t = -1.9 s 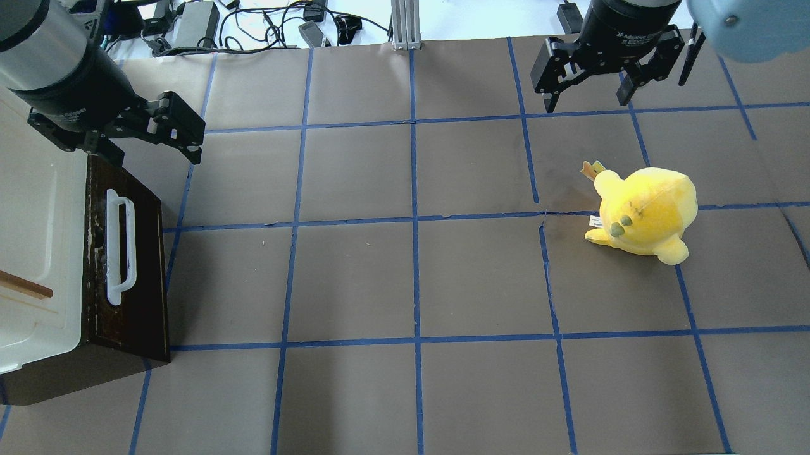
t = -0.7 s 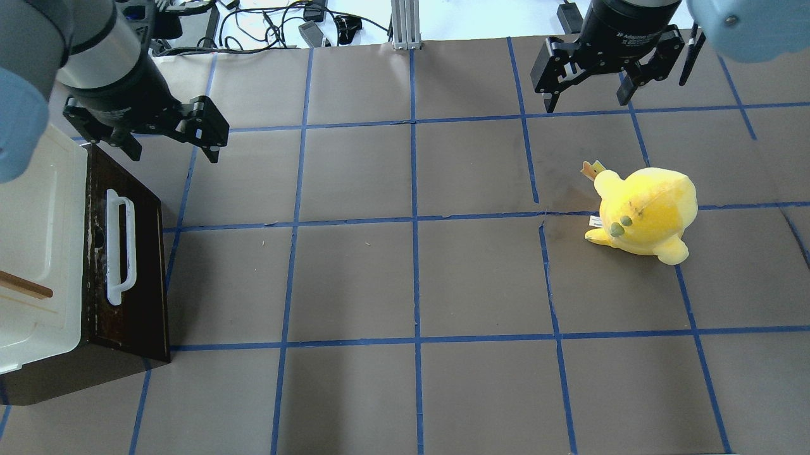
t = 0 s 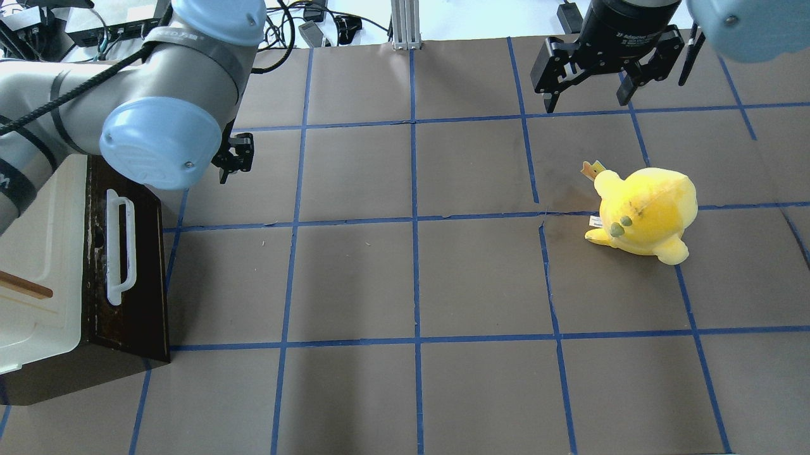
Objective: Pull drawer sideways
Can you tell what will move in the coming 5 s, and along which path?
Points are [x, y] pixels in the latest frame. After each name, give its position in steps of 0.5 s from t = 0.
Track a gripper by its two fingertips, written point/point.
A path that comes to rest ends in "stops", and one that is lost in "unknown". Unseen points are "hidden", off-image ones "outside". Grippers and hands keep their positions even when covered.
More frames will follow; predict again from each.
robot's left gripper: [155, 175]/[220, 179] [145, 191]/[205, 200] [128, 203]/[181, 223] [121, 202]/[168, 228] [129, 203]/[170, 231] [120, 218]/[161, 246] [115, 221]/[156, 249] [115, 225]/[150, 249] [113, 227]/[143, 248] stops

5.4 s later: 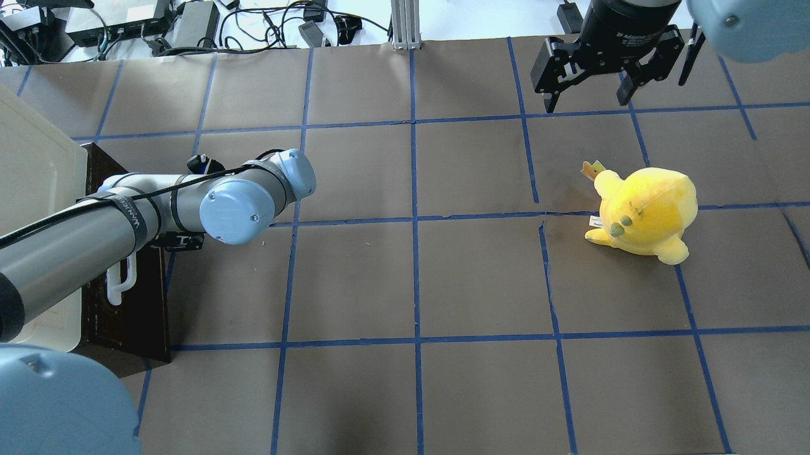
brown drawer with white handle: [76, 250] [76, 250] [76, 250] [77, 249] [78, 246] [88, 244] [100, 242] [107, 241] [114, 240] [121, 240] [129, 240]
robot's left gripper: [114, 231]/[135, 246] [115, 232]/[133, 244] [118, 234]/[129, 241] [120, 231]/[130, 238] [124, 229]/[134, 235] [137, 221]/[147, 228] [146, 220]/[155, 227] [156, 218]/[165, 225] [165, 214]/[175, 221] [168, 213]/[178, 220] [175, 210]/[185, 217]

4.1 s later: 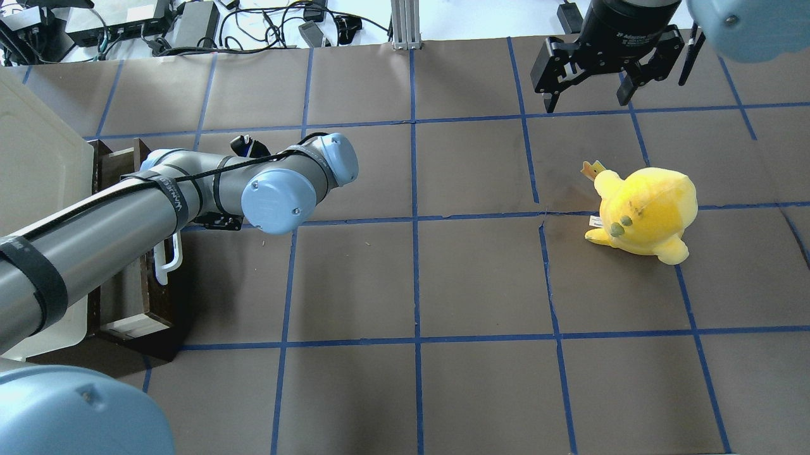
brown drawer with white handle: [116, 240] [124, 240] [131, 240] [138, 240] [145, 239] stops
robot's left gripper: [166, 214]/[175, 221] [170, 212]/[179, 219] [178, 210]/[188, 216] [193, 208]/[202, 215] [197, 206]/[207, 214] [184, 192]/[222, 221] [187, 176]/[233, 205] [183, 156]/[243, 182] [194, 158]/[261, 168] [164, 163]/[236, 161] [159, 155]/[230, 147]

